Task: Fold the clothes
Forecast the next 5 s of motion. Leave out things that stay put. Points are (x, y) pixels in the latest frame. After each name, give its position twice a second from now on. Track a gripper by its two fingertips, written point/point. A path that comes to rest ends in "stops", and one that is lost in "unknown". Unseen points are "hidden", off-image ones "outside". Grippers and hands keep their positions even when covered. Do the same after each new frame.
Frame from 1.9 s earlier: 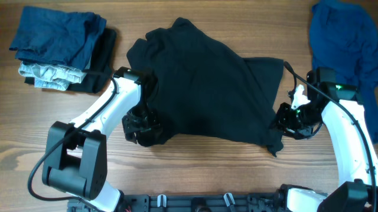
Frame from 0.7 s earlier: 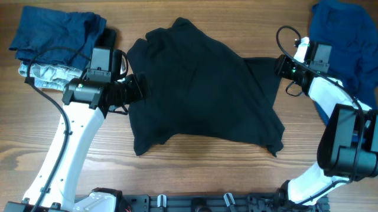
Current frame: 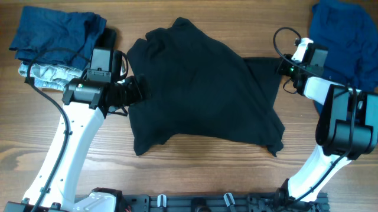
black t-shirt: (204, 88) (204, 88) (204, 88) (205, 88) (210, 85) (212, 84) (211, 84) (212, 85) (212, 87) (210, 91) (209, 91)
robot's left gripper: (120, 100)/(148, 89) (119, 100)/(146, 89) (119, 100)/(146, 89) (118, 99)/(146, 89) (118, 95)/(145, 84) (117, 92)/(145, 82) (122, 100)/(147, 92) (136, 105)/(139, 103) (134, 126)/(134, 126) (120, 126)/(145, 116) (131, 17)/(156, 13)
robot's right gripper: (282, 57)/(282, 57) (281, 47)/(289, 50) (271, 58)/(276, 59) (276, 52)/(276, 52) (298, 30)/(298, 30) (292, 26)/(316, 33) (259, 50)/(281, 59) (253, 56)/(275, 65) stops

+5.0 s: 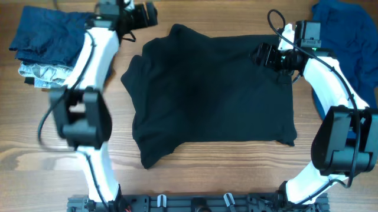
robot's left gripper: (131, 17)/(156, 13) (160, 20)/(183, 21) (163, 27)/(183, 29) (169, 31)/(177, 32) (173, 23)/(173, 23) (166, 8)/(186, 11) (171, 24)/(189, 27) (179, 26)/(179, 26) (169, 6)/(169, 6) (175, 53)/(175, 53) (171, 64)/(187, 68)

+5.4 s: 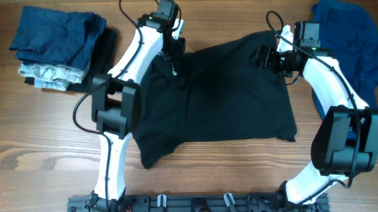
black t-shirt: (210, 95) (210, 95) (210, 95) (210, 95) (209, 92) (207, 87) (207, 87) (207, 87) (207, 86) (207, 84) (208, 81)
robot's left gripper: (172, 53)/(181, 55) (174, 51)/(182, 52) (168, 53)/(175, 54) (161, 57)/(165, 58) (162, 26)/(162, 26) (145, 4)/(172, 6) (171, 30)/(183, 34) (173, 35)/(185, 39) (181, 38)/(181, 38) outside outside

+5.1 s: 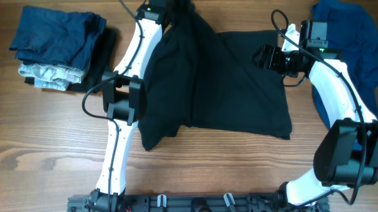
robot's left gripper: outside (115, 47)/(143, 43) (129, 83)/(149, 78) (142, 89)/(142, 89) (131, 101)/(131, 101) (113, 82)/(133, 77) (126, 13)/(151, 9) (143, 23)/(163, 21) (149, 30)/(164, 28) (161, 29)/(161, 29) (160, 31)/(160, 31)
robot's right gripper: (253, 58)/(276, 65) (253, 58)/(276, 65) (252, 59)/(275, 66) (252, 59)/(275, 65) (255, 58)/(277, 64) (255, 57)/(278, 62) (276, 20)/(307, 18) (267, 25)/(294, 24) (271, 25)/(297, 25) (270, 27)/(293, 28) (265, 31)/(285, 32)

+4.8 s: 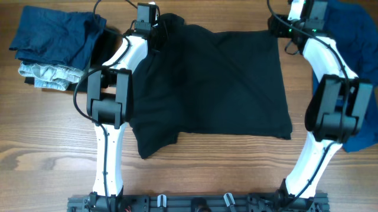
black t-shirt: (204, 83) (204, 83) (204, 83) (205, 82) (206, 81) (205, 86) (204, 95) (204, 97) (204, 99) stops
robot's left gripper: (161, 30)/(161, 30) (160, 31)/(160, 31) (160, 31)/(160, 31) (154, 28)/(154, 28) (145, 12)/(145, 12) (140, 24)/(140, 24) (133, 53)/(133, 53) (133, 68)/(133, 68) (137, 86)/(137, 86) (138, 87)/(138, 87) (130, 89)/(141, 88)
robot's right gripper: (269, 22)/(291, 23) (266, 32)/(281, 34) (266, 32)/(277, 34) (272, 30)/(272, 30) (286, 18)/(286, 18) (300, 42)/(300, 42) (297, 54)/(297, 54) (293, 54)/(293, 54) (291, 64)/(291, 64) (287, 73)/(287, 73) (282, 73)/(295, 78)

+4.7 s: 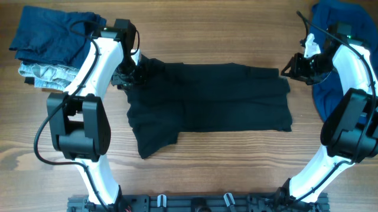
robot's left gripper: (132, 90)/(143, 89) (126, 77)/(141, 75) (136, 63)/(153, 62) (154, 67)/(168, 68) (153, 71)/(167, 76) (158, 71)/(164, 74) (159, 67)/(159, 67) (153, 43)/(153, 43) stops
robot's right gripper: (283, 73)/(291, 77) (284, 66)/(296, 70) (260, 66)/(274, 68) (261, 71)/(274, 72) (260, 70)/(275, 72) (260, 70)/(275, 72) (260, 70)/(275, 72) (272, 69)/(287, 73) (271, 86)/(284, 90) (274, 80)/(280, 82) (280, 61)/(280, 61)

